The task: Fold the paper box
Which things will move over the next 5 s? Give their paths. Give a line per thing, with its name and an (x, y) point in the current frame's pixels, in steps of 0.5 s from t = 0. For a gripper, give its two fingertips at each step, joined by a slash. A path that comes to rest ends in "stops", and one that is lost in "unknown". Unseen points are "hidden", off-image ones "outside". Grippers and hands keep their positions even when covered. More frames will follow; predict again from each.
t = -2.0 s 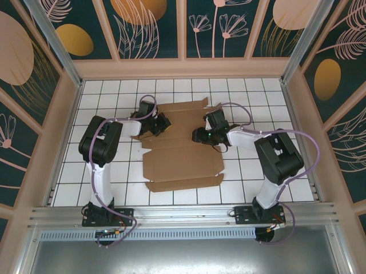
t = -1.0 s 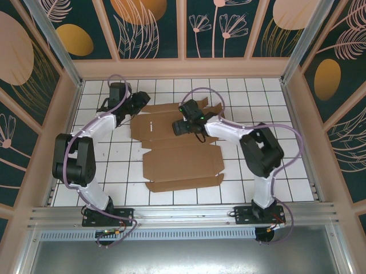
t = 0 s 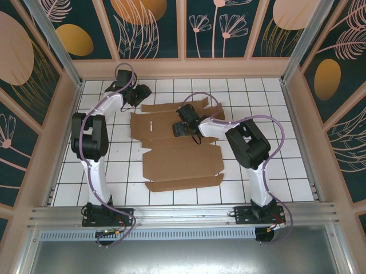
robot's left gripper: (142, 99)/(148, 93) (138, 102)/(147, 96) (141, 107)/(149, 102) (147, 107)/(153, 102) (151, 107)/(157, 102) (148, 104)/(155, 99) (125, 125)/(133, 119) (133, 129)/(140, 123) (137, 128)/(141, 124) (143, 128)/(143, 127) (147, 124)/(148, 124)

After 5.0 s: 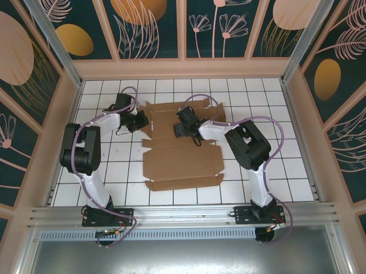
robot's left gripper: (147, 124)/(148, 124) (154, 122)/(155, 122) (161, 123)/(161, 123) (159, 119)/(163, 118) (149, 116)/(149, 116) (147, 123)/(147, 123) (140, 116)/(149, 114) (147, 137)/(156, 135) (145, 139)/(154, 137) (142, 140)/(152, 138) (152, 135)/(159, 134)

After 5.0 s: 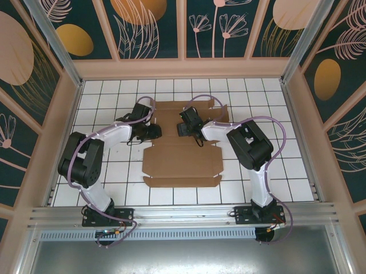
brown cardboard box blank: (184, 143) (184, 143) (181, 147) (181, 147) (183, 144) (184, 139) (182, 136) (180, 133) (180, 134) (178, 130) (177, 129)
robot's left gripper: (151, 135)/(159, 134) (160, 135)/(166, 133) (158, 113)/(161, 113) (173, 126)/(173, 126) (176, 133)/(176, 133) (177, 128)/(177, 128) (180, 124)/(180, 124) (182, 123)/(182, 123) (170, 129)/(170, 129) (167, 131)/(167, 131) (166, 131)/(166, 131)
robot's right gripper: (182, 130)/(195, 127) (182, 130)/(195, 128) (182, 135)/(195, 133) (191, 126)/(203, 126) (192, 128)/(203, 128) (194, 125)/(205, 125) (196, 130)/(207, 130) (193, 140)/(204, 141) (207, 111)/(221, 113) (212, 114)/(225, 117) (213, 118)/(223, 120)

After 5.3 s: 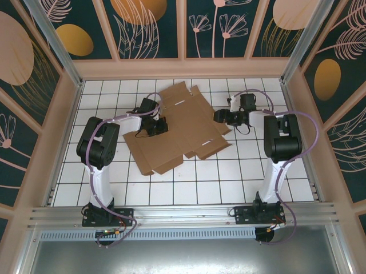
robot's left gripper: (166, 130)/(166, 130) (165, 130)/(165, 130) (164, 129)/(165, 129) (164, 129)/(164, 129) (164, 129)/(165, 129) (167, 110)/(173, 106) (183, 92)/(190, 84) (187, 90)/(193, 83) (190, 87)/(190, 87) (185, 93)/(185, 93) (182, 88)/(182, 88)
robot's right gripper: (213, 118)/(222, 120) (215, 122)/(221, 124) (214, 124)/(219, 126) (215, 123)/(216, 124) (212, 115)/(213, 115) (211, 110)/(212, 110) (212, 105)/(213, 104) (211, 104)/(212, 103) (210, 105)/(212, 103) (194, 108)/(200, 103) (171, 149)/(171, 149)

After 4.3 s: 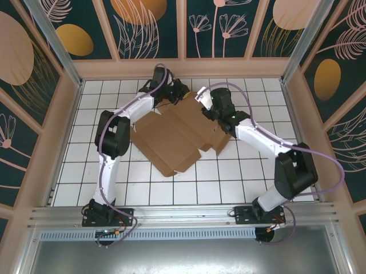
brown cardboard box blank: (178, 130) (177, 127) (174, 124) (174, 122) (175, 120) (172, 120) (170, 121) (169, 122) (170, 125) (169, 127) (169, 128)
robot's left gripper: (189, 92)/(189, 92) (183, 89)/(183, 89) (179, 88)/(179, 88) (167, 89)/(167, 89) (162, 95)/(162, 95) (158, 92)/(158, 92) (156, 90)/(156, 90) (154, 91)/(154, 91) (155, 96)/(155, 96) (154, 97)/(154, 97) (153, 99)/(153, 99)
robot's right gripper: (207, 105)/(213, 98) (174, 133)/(176, 131) (167, 153)/(167, 153) (177, 148)/(178, 148) (186, 140)/(186, 140) (185, 138)/(188, 135) (170, 146)/(173, 143) (178, 150)/(180, 148) (180, 152)/(183, 150) (186, 137)/(193, 134) (194, 97)/(202, 98)

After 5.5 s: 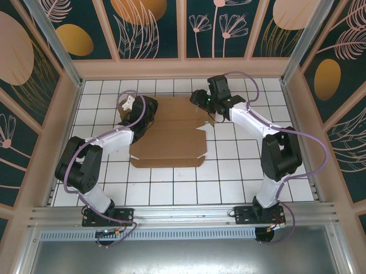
robot's right gripper: (193, 99)/(201, 103) (189, 98)/(193, 102) (192, 102)/(197, 106) (203, 122)/(204, 122) (200, 122)/(200, 122) (209, 121)/(209, 121) (202, 125)/(202, 125) (192, 127)/(192, 127) (204, 120)/(205, 120) (238, 114)/(239, 114) (221, 106)/(221, 106)

